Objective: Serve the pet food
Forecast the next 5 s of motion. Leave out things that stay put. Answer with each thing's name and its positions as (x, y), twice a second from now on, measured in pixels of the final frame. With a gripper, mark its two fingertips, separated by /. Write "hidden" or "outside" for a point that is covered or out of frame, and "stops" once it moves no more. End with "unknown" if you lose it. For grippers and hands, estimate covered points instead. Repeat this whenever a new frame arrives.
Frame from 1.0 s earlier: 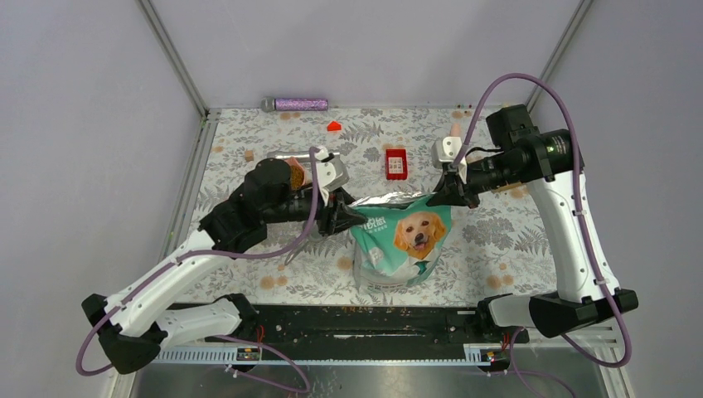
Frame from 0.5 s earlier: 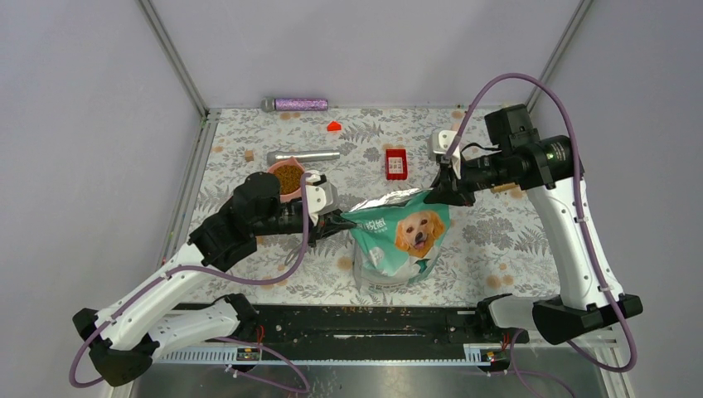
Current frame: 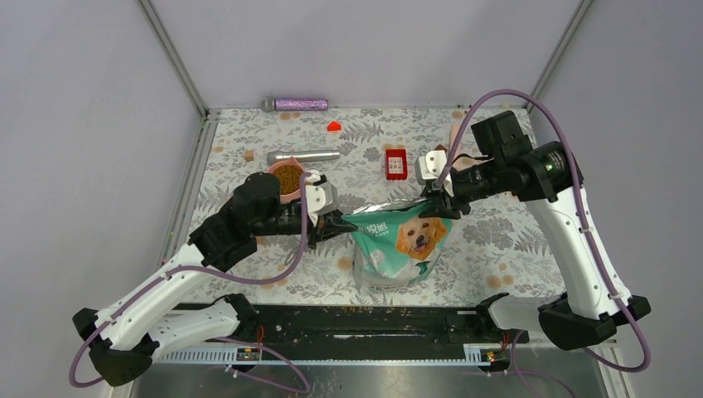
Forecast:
robot's right gripper: (419, 216)/(416, 204) (416, 211)/(415, 205) (402, 220)/(400, 211) (397, 218)/(395, 207) (379, 213)/(379, 213) (353, 222)/(352, 213) (348, 221)/(347, 213) (348, 219)/(349, 211) (362, 216)/(362, 214) (379, 215)/(379, 215) (391, 205)/(391, 205)

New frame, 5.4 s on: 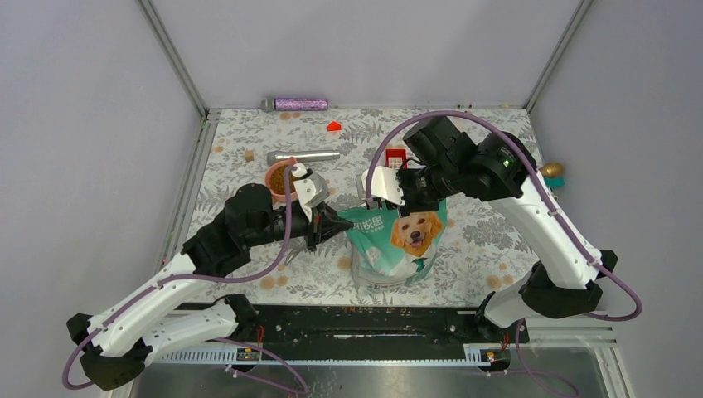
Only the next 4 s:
robot's left gripper: (352, 222)/(353, 222) (352, 222)/(353, 222) (351, 223)/(351, 223) (350, 224)/(350, 224) (335, 199)/(349, 237) (307, 174)/(333, 198) (258, 168)/(291, 154) (238, 200)/(268, 181) (238, 200)/(267, 180)
robot's right gripper: (400, 203)/(400, 203) (407, 200)/(407, 200) (423, 193)/(423, 193) (432, 191)/(432, 191) (441, 209)/(439, 166) (432, 180)/(457, 140) (468, 119)/(504, 123) (481, 179)/(509, 196) (485, 184)/(512, 203)

